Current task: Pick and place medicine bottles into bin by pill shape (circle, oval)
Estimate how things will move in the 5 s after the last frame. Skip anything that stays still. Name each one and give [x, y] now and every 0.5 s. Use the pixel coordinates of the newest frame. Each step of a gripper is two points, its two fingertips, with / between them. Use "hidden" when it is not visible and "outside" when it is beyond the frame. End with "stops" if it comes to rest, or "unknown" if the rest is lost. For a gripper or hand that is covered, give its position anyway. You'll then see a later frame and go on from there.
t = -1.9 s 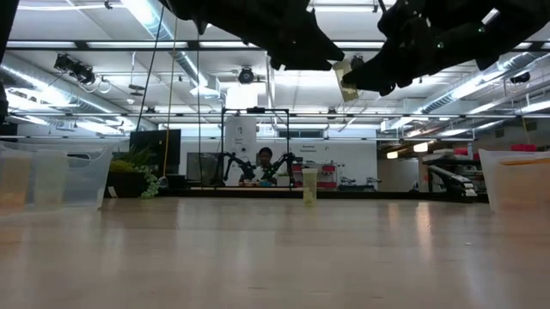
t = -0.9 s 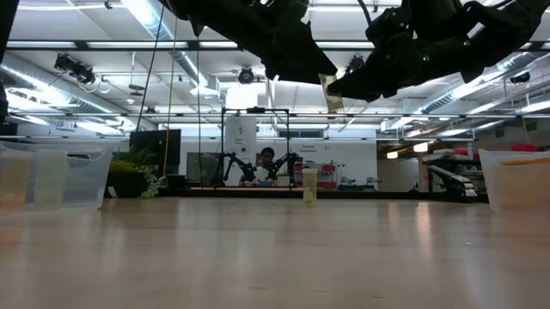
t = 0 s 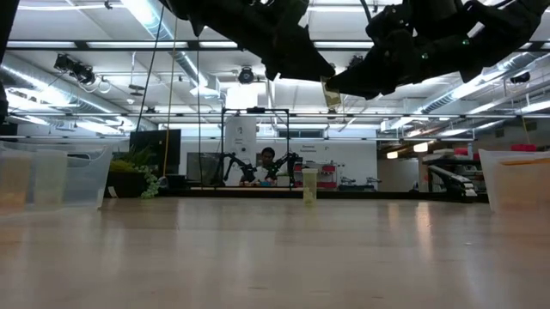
translucent yellow medicine bottle: [331, 88] [324, 95] [303, 112] [242, 121] [133, 115] [24, 109] [40, 72] [18, 112] [7, 146] [7, 160] [7, 173]
robot's left gripper: [327, 79]/[332, 74] [326, 81]/[331, 77] [304, 108]/[307, 105] [278, 118]/[280, 111] [176, 134]/[170, 124] [56, 108]/[37, 96] [75, 49]/[62, 39] [22, 104]/[9, 102] [12, 150]/[9, 148] [11, 167]/[8, 163] [13, 167]/[6, 163]
robot's right gripper: [326, 84]/[324, 88] [330, 97]/[328, 101] [350, 118]/[345, 123] [355, 126]/[350, 132] [354, 124]/[348, 128] [350, 119]/[345, 123] stops

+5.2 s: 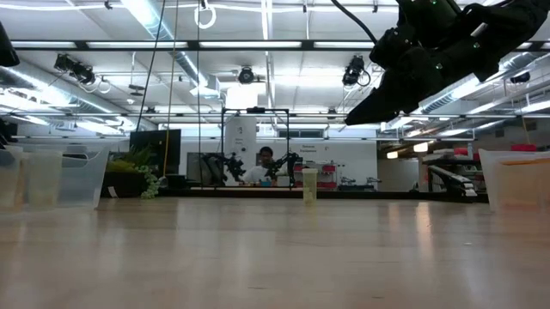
translucent yellow medicine bottle: [309, 186] [309, 186] [309, 186] [309, 186] [309, 186] [309, 186] [309, 186] [307, 172] [301, 161] [301, 159] [290, 142]
robot's left gripper: [15, 166]/[6, 163] [16, 128]/[4, 123] [60, 97]/[53, 91] [99, 102]/[93, 96] [119, 87]/[111, 81] [128, 80]/[121, 71] [166, 45]/[158, 35] [217, 78]/[217, 71] [236, 84]/[235, 85] [251, 74]/[249, 72] [236, 93]/[234, 84]
robot's right gripper: [349, 116]/[345, 123] [347, 117]/[344, 124] [346, 135]/[344, 140] [329, 172]/[330, 174] [314, 194]/[316, 196] [306, 194]/[308, 195] [306, 194]/[307, 194] [303, 176]/[304, 178] [295, 167]/[296, 170] [296, 167]/[298, 170] [290, 156]/[291, 159]

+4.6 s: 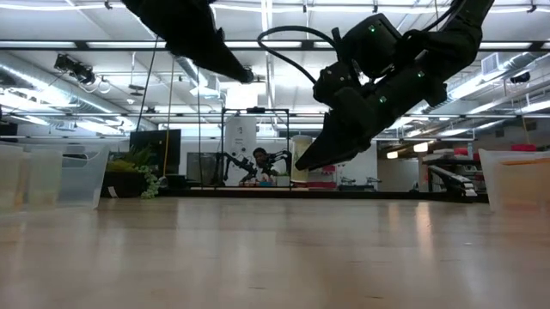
translucent yellow medicine bottle: [301, 160] [288, 138] [267, 119] [259, 116] [260, 118] [258, 117] [256, 114] [255, 116] [236, 128] [189, 131] [121, 101]
robot's left gripper: [248, 78]/[246, 74] [236, 94]/[235, 84] [238, 98]/[239, 83] [256, 104]/[256, 93] [263, 105]/[267, 97] [263, 105]/[266, 98] [263, 104]/[265, 99] [262, 105]/[264, 101] [247, 117]/[249, 113] [208, 126]/[206, 120] [148, 92]/[136, 78]
robot's right gripper: [296, 167]/[298, 170] [288, 151]/[288, 155] [257, 125]/[257, 130] [254, 126]/[254, 130] [255, 129]/[255, 132] [252, 124]/[252, 127] [251, 122]/[251, 125] [251, 122]/[252, 126] [266, 144]/[265, 148] [274, 153]/[272, 157] [281, 163]/[279, 165]

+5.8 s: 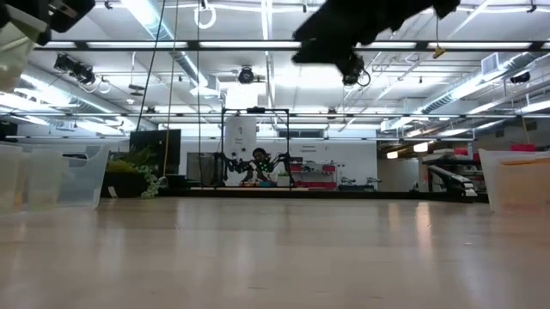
translucent yellow medicine bottle: [12, 53] hidden hidden hidden hidden hidden hidden hidden hidden [2, 141] [3, 141]
robot's left gripper: [44, 41]/[6, 23] [8, 82]/outside outside outside outside outside outside outside outside [21, 132]/outside [21, 129]/outside
robot's right gripper: [294, 44]/[292, 65] outside/[311, 21] outside/[315, 20] outside/[315, 20] outside/[315, 20] outside/[315, 18] outside/[315, 18] outside/[315, 18] outside/[314, 15] outside/[314, 15] outside/[303, 24]

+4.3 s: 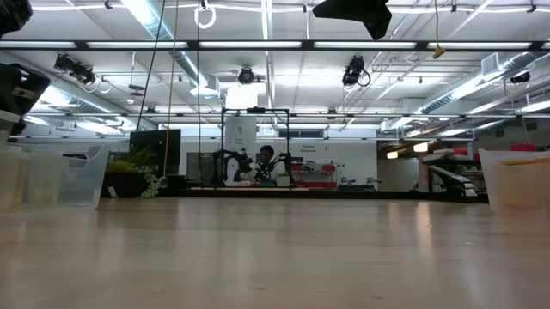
translucent yellow medicine bottle: [2, 142] [2, 141] [35, 113] [89, 67] [120, 42] [134, 31] [149, 21] [149, 23] [149, 33] [147, 42] [124, 57]
robot's left gripper: [16, 128]/outside [21, 134]/outside [38, 94]/[3, 88] [104, 42]/[80, 35] [146, 23]/[127, 14] [162, 7]/outside [163, 5]/outside [163, 6]/outside [156, 28]/[138, 20] [154, 32]/[137, 25] [140, 50]/[120, 41]
robot's right gripper: outside/[314, 15] outside/[314, 15] [273, 28]/[278, 52] [237, 42]/[246, 64] [218, 53]/[229, 72] [156, 58]/[173, 70] [144, 49]/[158, 59] [142, 42]/[151, 50] [148, 61]/[157, 68] [149, 63]/[159, 71] [166, 102]/[180, 111]

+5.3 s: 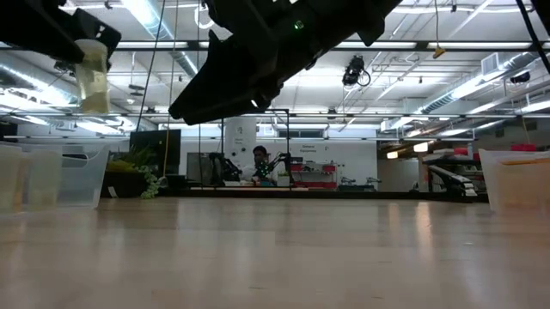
translucent yellow medicine bottle: [93, 76] [24, 89] [12, 97] [3, 123] hidden hidden hidden hidden hidden hidden hidden
robot's left gripper: [109, 67]/[86, 58] [49, 82]/[12, 69] [35, 85]/outside [15, 123]/outside outside outside outside outside outside outside outside
robot's right gripper: [175, 114]/[188, 122] [183, 123]/[195, 130] [183, 122]/[195, 129] [182, 122]/[195, 129] [182, 121]/[195, 130] [181, 120]/[194, 128] [180, 119]/[193, 128] [180, 118]/[192, 127] [178, 116]/[191, 125] [176, 112]/[188, 122] [175, 112]/[188, 122]

